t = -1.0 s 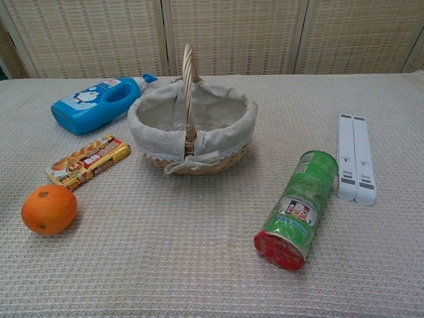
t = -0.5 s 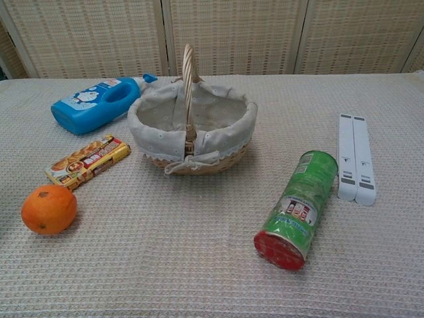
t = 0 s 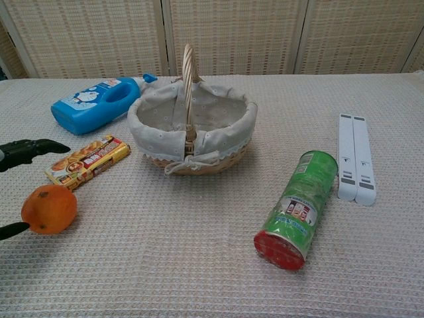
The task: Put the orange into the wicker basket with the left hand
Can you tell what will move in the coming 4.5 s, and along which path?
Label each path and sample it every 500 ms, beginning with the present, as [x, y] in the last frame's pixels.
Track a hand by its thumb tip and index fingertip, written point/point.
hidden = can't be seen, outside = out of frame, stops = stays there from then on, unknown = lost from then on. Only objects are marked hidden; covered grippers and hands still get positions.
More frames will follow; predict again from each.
orange: [50, 209] [51, 207] [49, 190] [54, 121] [99, 73] [152, 87] [161, 92] [157, 103] [173, 136] [171, 139]
left robot hand: [28, 225]/[70, 149] [45, 231]/[80, 167] [52, 217]/[80, 167] [63, 147]/[80, 105] [108, 100]/[122, 59] [157, 112]/[173, 66] [164, 117]/[182, 63] [155, 120]/[178, 66] [139, 125]/[164, 70] [43, 153]/[74, 99]

